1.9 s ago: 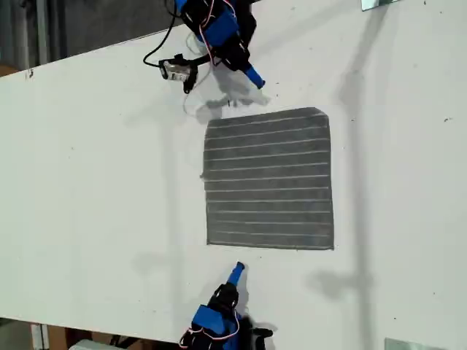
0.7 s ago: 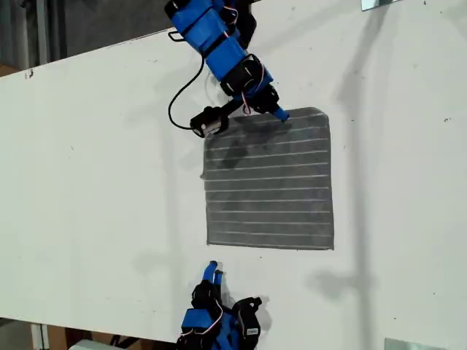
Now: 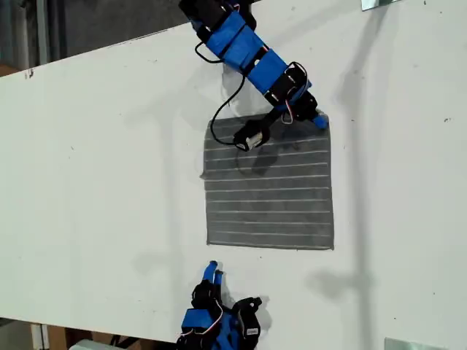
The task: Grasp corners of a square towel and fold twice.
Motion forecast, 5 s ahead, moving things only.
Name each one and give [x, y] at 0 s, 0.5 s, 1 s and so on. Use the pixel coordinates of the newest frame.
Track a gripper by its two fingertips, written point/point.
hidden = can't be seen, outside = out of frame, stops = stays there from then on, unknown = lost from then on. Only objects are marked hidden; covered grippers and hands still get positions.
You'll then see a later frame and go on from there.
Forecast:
grey striped towel: [269, 180] [268, 181] [268, 181] [268, 182] [268, 182] [268, 182] [271, 182] [278, 186] stops
robot's left gripper: [219, 268]/[217, 262] [219, 268]/[217, 262] [236, 266]/[235, 261] [288, 259]/[293, 247] [322, 240]/[331, 229] [327, 243]/[335, 231] [341, 247]/[341, 246] [352, 253]/[357, 243] [362, 260]/[363, 252] [348, 264]/[359, 254] [335, 237]/[346, 228]
robot's right gripper: [299, 107]/[282, 88] [307, 119]/[302, 114] [306, 122]/[306, 122] [306, 122]/[306, 121] [305, 121]/[305, 121] [305, 121]/[305, 121] [305, 119]/[305, 119] [305, 118]/[305, 118] [303, 116]/[303, 116] [303, 116]/[303, 116] [303, 126]/[303, 126]

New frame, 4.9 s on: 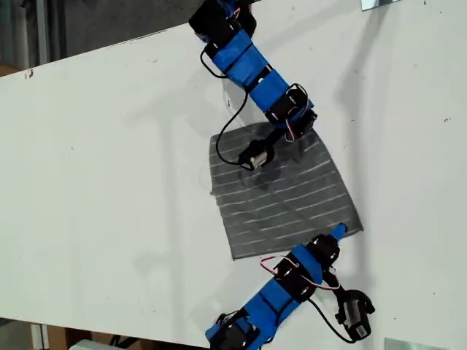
grey striped towel: [279, 189] [279, 190] [279, 190] [279, 191] [275, 191] [268, 192] [261, 193] [253, 193] [238, 191] [228, 190] [221, 192]
robot's left gripper: [336, 240]/[347, 231] [335, 232]/[344, 222] [348, 240]/[356, 229] [354, 235]/[357, 231] [344, 242]/[344, 242] [315, 242]/[315, 242] [307, 237]/[307, 237] [282, 240]/[282, 240] [253, 241]/[253, 241] [217, 240]/[217, 240] [199, 240]/[199, 240]
robot's right gripper: [304, 126]/[303, 126] [302, 131]/[302, 131] [303, 132]/[303, 132] [303, 132]/[302, 132] [302, 131]/[302, 131] [298, 137]/[298, 137] [291, 142]/[291, 142] [267, 147]/[267, 147] [233, 143]/[233, 143] [207, 144]/[207, 144] [204, 158]/[204, 158]

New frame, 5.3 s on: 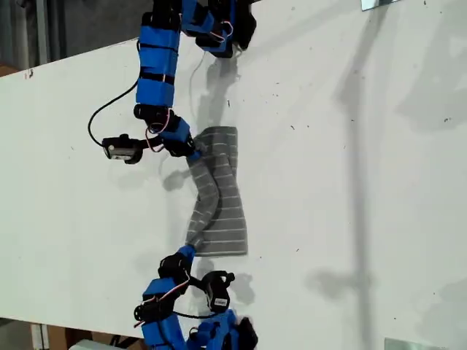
grey striped towel: [217, 193] [206, 192] [198, 192] [207, 191] [210, 191] [211, 190] [213, 190] [213, 190] [213, 190] [209, 174] [213, 148]
robot's left gripper: [189, 242]/[189, 242] [171, 239]/[171, 239] [167, 241]/[167, 241] [189, 242]/[189, 242] [205, 251]/[205, 251] [211, 253]/[211, 253] [216, 244]/[216, 244] [214, 247]/[218, 235] [210, 257]/[213, 243] [218, 270]/[219, 255] [232, 278]/[229, 267]
robot's right gripper: [193, 158]/[193, 158] [171, 152]/[171, 152] [172, 148]/[172, 148] [195, 143]/[195, 143] [214, 139]/[214, 139] [219, 143]/[219, 143] [222, 142]/[222, 141] [213, 135]/[202, 115] [200, 127]/[192, 104] [204, 118]/[201, 109] [212, 96]/[212, 95]

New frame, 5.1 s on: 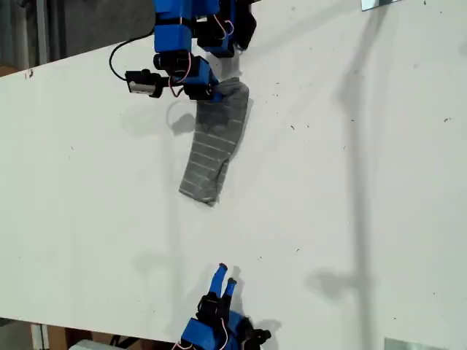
grey striped towel: [215, 141] [209, 140] [198, 157] [195, 175] [195, 179] [196, 182] [196, 182] [196, 182] [196, 182] [201, 180] [220, 175]
robot's left gripper: [233, 278]/[228, 267] [233, 278]/[229, 268] [227, 276]/[223, 266] [228, 275]/[224, 265] [228, 274]/[224, 264] [226, 274]/[223, 264] [229, 270]/[227, 261] stops
robot's right gripper: [216, 94]/[216, 93] [210, 96]/[211, 96] [175, 140]/[175, 139] [177, 181]/[177, 181] [174, 190]/[172, 180] [171, 176]/[169, 158] [211, 116]/[212, 102] [201, 119]/[202, 111] [180, 169]/[176, 154] [175, 163]/[173, 148] [206, 153]/[201, 137]

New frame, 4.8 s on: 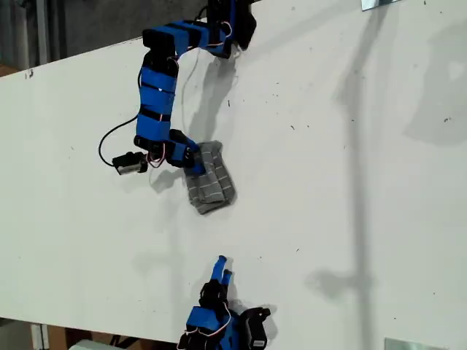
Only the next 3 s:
grey striped towel: [209, 177] [235, 173] stops
robot's right gripper: [194, 157]/[190, 141] [225, 153]/[218, 137] [234, 152]/[227, 135] [246, 160]/[239, 144] [229, 152]/[223, 135] [236, 111]/[234, 98] [237, 95]/[238, 85]

